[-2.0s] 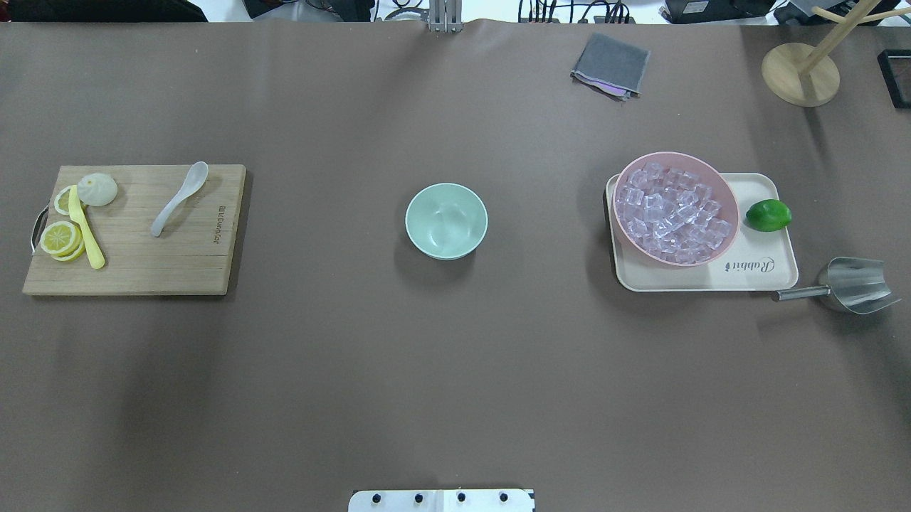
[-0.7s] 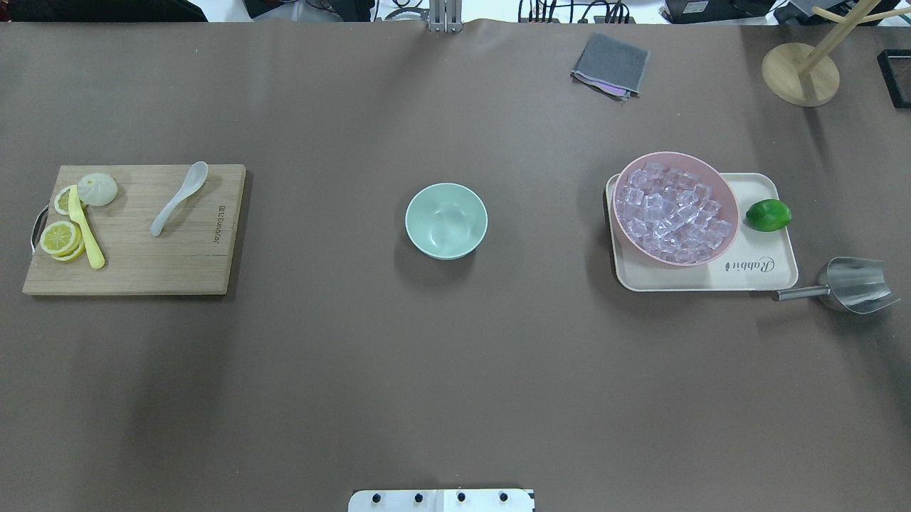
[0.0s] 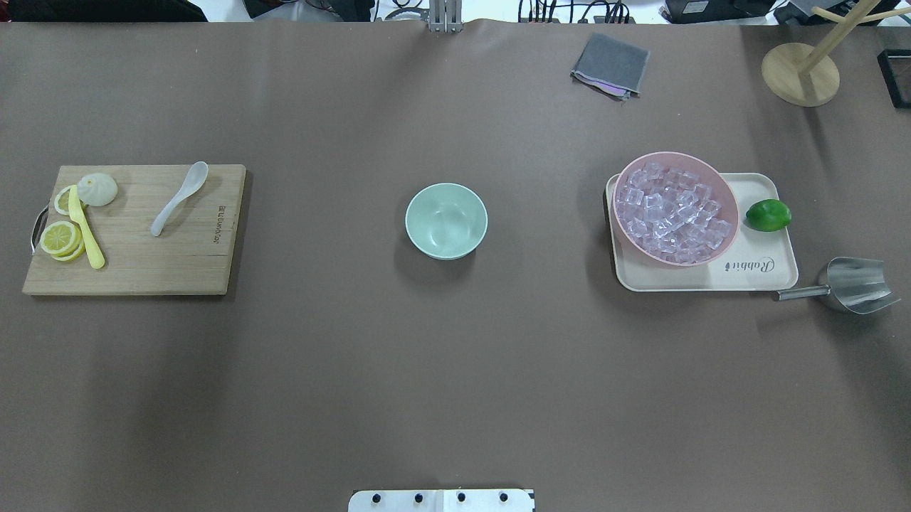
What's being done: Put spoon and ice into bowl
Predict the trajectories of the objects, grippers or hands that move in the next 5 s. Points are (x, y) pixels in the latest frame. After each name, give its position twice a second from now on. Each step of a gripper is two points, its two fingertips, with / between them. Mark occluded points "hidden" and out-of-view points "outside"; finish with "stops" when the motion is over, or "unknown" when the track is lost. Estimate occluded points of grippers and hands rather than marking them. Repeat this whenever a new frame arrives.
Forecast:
white ceramic spoon: (181, 198) (181, 198) (181, 198) (181, 198) (181, 198) (181, 198) (181, 198) (203, 185) (249, 174) (370, 195) (420, 216)
robot's left gripper: outside outside (13, 159)/(62, 167) (117, 192)/(164, 206) (139, 198)/(177, 214) (158, 202)/(192, 216) (167, 208)/(188, 218) (178, 211)/(185, 214) (239, 188)/(247, 191) (374, 215)/(383, 217) (417, 241)/(426, 242)
robot's right gripper: outside outside (836, 159)/(894, 160) (770, 175)/(826, 174) (726, 187)/(781, 182) (713, 184)/(768, 179) (713, 183)/(766, 179) (711, 182)/(764, 178) stops

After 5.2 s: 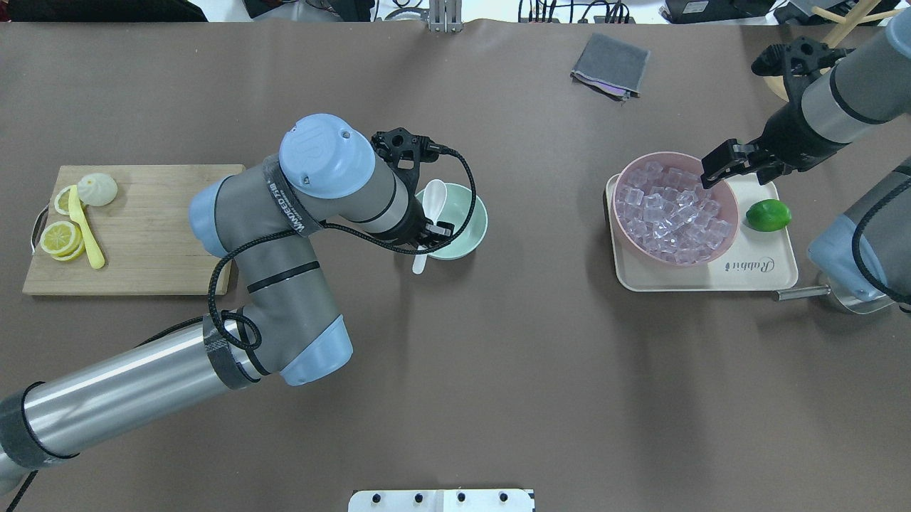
white ceramic spoon: (430, 222) (440, 237) stops
clear ice cube: (682, 218) (682, 218) (682, 218) (682, 218) (682, 218) (682, 218) (682, 218) (683, 216) (686, 211) (676, 188) (601, 187)
robot's left gripper: (424, 243)/(433, 244) (426, 242)/(448, 246) (395, 211)/(448, 219) (386, 202)/(438, 209) (384, 200)/(436, 206) (384, 200)/(435, 206) (383, 199)/(435, 205) (383, 198)/(435, 204) (382, 199)/(434, 205) (354, 196)/(406, 203) (272, 176)/(322, 189)
robot's right gripper: (705, 184)/(757, 179) (694, 186)/(746, 181) (672, 191)/(717, 186) (671, 203)/(708, 197) (673, 211)/(708, 203) (676, 217)/(706, 210) (679, 220)/(700, 215) (681, 218)/(695, 215) (683, 212)/(697, 209) (673, 189)/(686, 187) (606, 172)/(620, 172)

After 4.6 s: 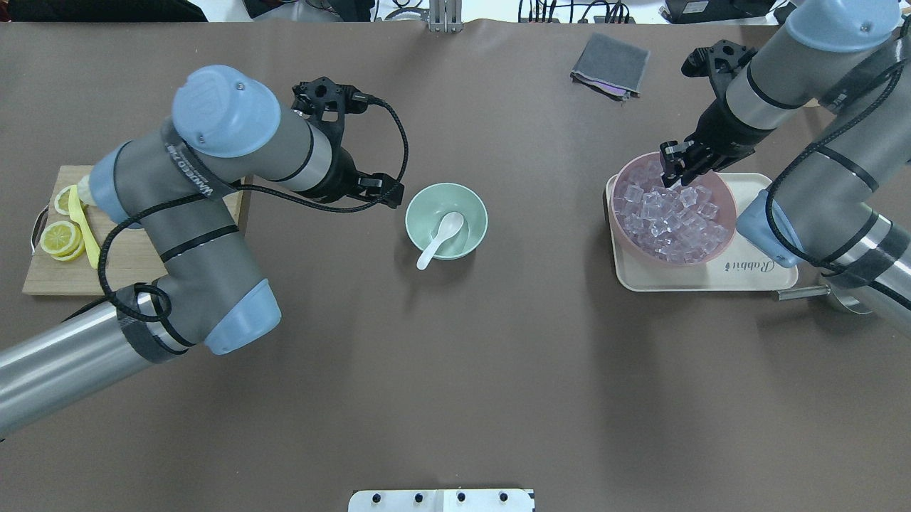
clear ice cube: (673, 183) (583, 188) (491, 195) (466, 216) (458, 223) stops
robot's left gripper: (341, 192)/(392, 201) (251, 172)/(301, 186) (141, 150)/(188, 169) (108, 148)/(155, 167) (83, 147)/(132, 165) outside/(34, 185) outside outside outside outside outside
robot's right gripper: (665, 183)/(678, 181) (585, 175)/(600, 176) (484, 192)/(499, 195) (449, 203)/(468, 206) (517, 175)/(569, 187) (713, 147)/(766, 150) (895, 177)/outside outside outside outside outside

